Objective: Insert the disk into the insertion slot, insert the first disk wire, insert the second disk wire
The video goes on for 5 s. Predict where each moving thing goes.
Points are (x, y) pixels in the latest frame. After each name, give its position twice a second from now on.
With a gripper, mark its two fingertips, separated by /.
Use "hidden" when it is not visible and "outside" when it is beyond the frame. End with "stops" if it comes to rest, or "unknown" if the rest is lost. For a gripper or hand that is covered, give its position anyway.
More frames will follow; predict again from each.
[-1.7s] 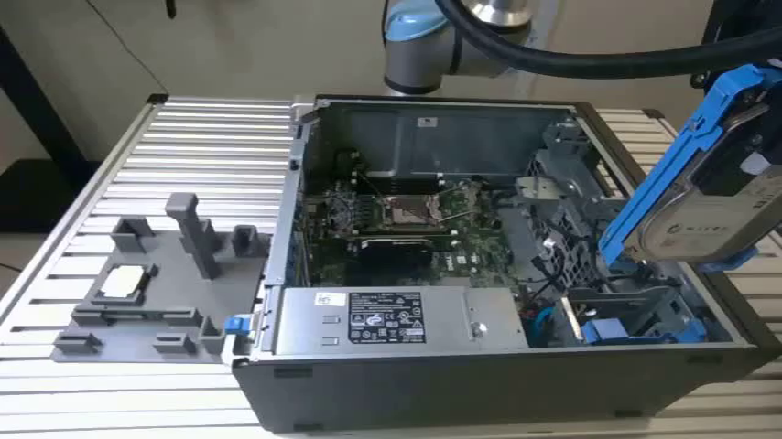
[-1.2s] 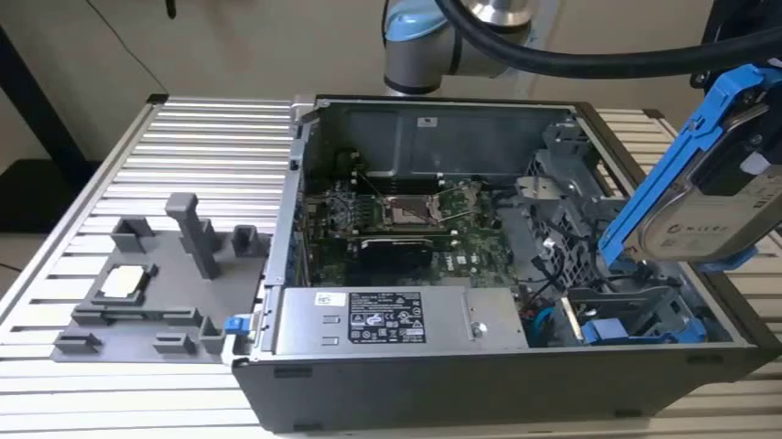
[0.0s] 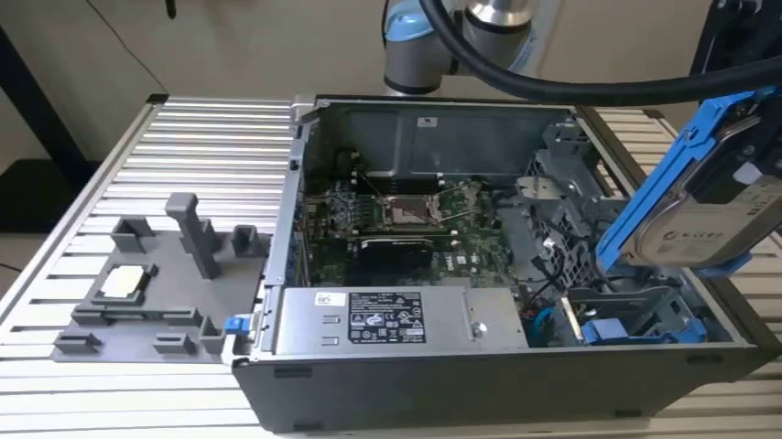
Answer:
hard disk in blue caddy: (732, 188) (728, 195) (725, 202) (721, 209) (717, 215) (714, 222) (710, 228) (704, 235) (699, 241) (694, 246) (693, 246)
black two-finger gripper: (710, 198)/(700, 184) (706, 205)/(697, 191) (703, 212)/(693, 198) (700, 219)/(690, 205) (696, 226)/(686, 211) (692, 232)/(682, 217) (688, 239)/(678, 223) (682, 245)/(673, 230) (677, 251)/(668, 236) (672, 256)/(663, 241) (671, 257)/(663, 242)

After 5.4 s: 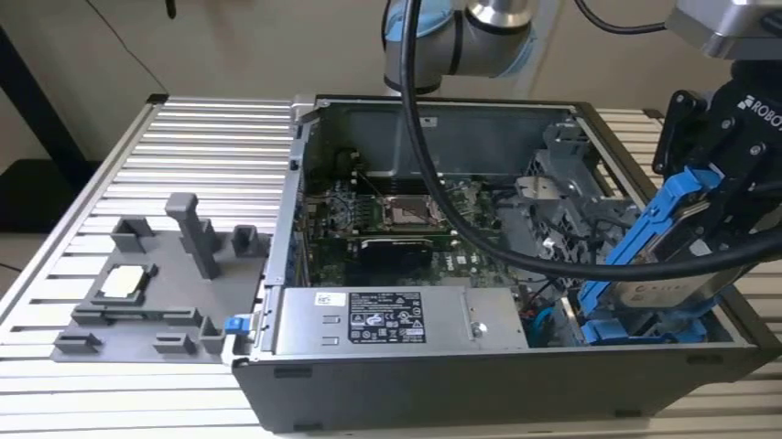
hard disk in blue caddy: (693, 246) (690, 249) (687, 250) (683, 252) (679, 256) (675, 259) (670, 263) (666, 267) (662, 272) (657, 277) (653, 282)
black two-finger gripper: (671, 257)/(662, 243) (668, 260)/(659, 245) (665, 260)/(656, 245) (661, 262)/(652, 247) (656, 265)/(648, 250) (652, 268)/(643, 253) (647, 272)/(639, 256) (643, 275)/(635, 259) (639, 279)/(631, 264) (635, 283)/(627, 268) (632, 287)/(624, 272)

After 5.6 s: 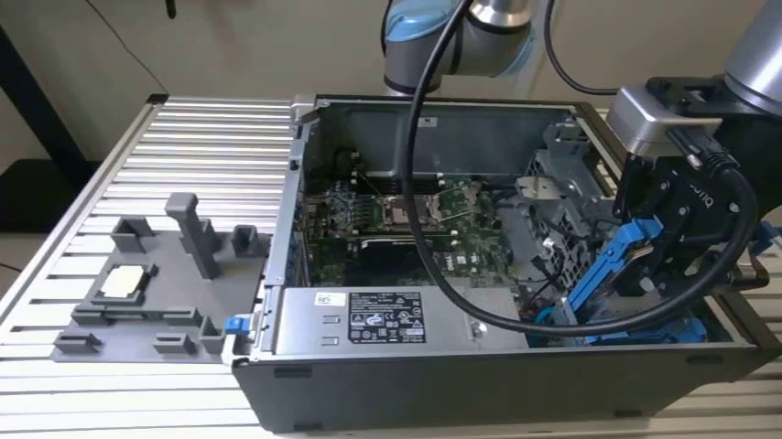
hard disk in blue caddy: (648, 288) (624, 312) (600, 337) stops
black two-finger gripper: (627, 291)/(620, 277) (630, 295)/(615, 268) (633, 298)/(610, 260) (633, 298)/(610, 260) (633, 298)/(610, 260) (636, 294)/(613, 256) (643, 285)/(619, 247) (653, 278)/(628, 240) (671, 276)/(642, 241) (690, 273)/(659, 246) (693, 270)/(660, 248)

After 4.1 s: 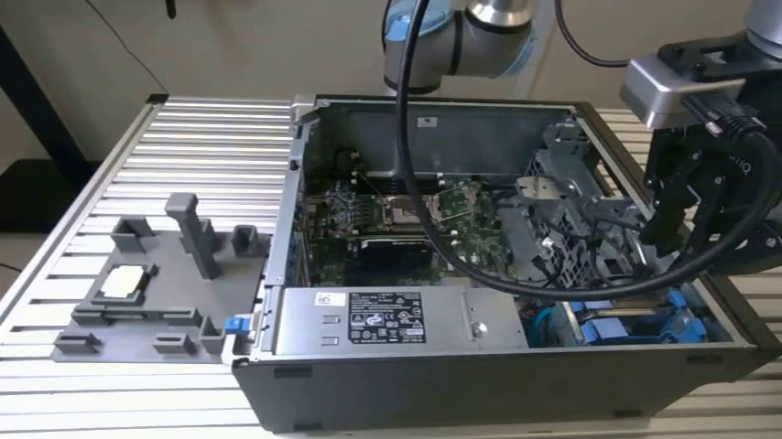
black two-finger gripper: (676, 276)/(646, 241) (691, 273)/(659, 247) (694, 269)/(660, 248) (693, 266)/(659, 248) (688, 262)/(656, 246) (686, 261)/(654, 246) (684, 262)/(654, 246) (684, 262)/(654, 246) (681, 262)/(655, 247) (677, 261)/(656, 249) (672, 260)/(658, 250)

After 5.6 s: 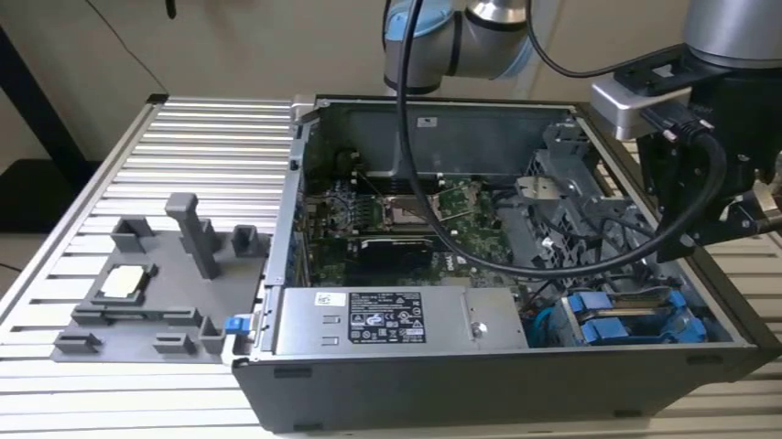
black two-finger gripper: (666, 259)/(660, 252) (666, 260)/(660, 254) (666, 261)/(660, 255) (665, 262)/(660, 256) (663, 263)/(659, 257) (663, 263)/(658, 257) (662, 263)/(657, 257) (662, 263)/(657, 257) (661, 265)/(656, 259) (659, 269)/(654, 263) (656, 275)/(651, 268)

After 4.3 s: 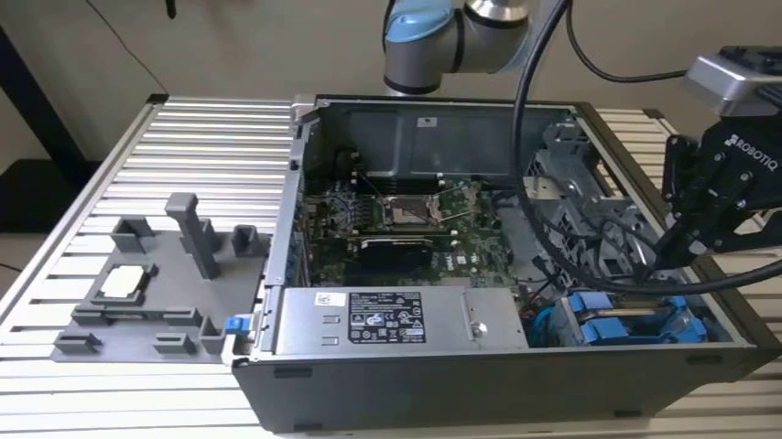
black two-finger gripper: (660, 267)/(655, 261) (657, 272)/(652, 266) (654, 277)/(649, 271) (652, 282)/(647, 276) (650, 286)/(645, 280) (648, 290)/(643, 284) stops

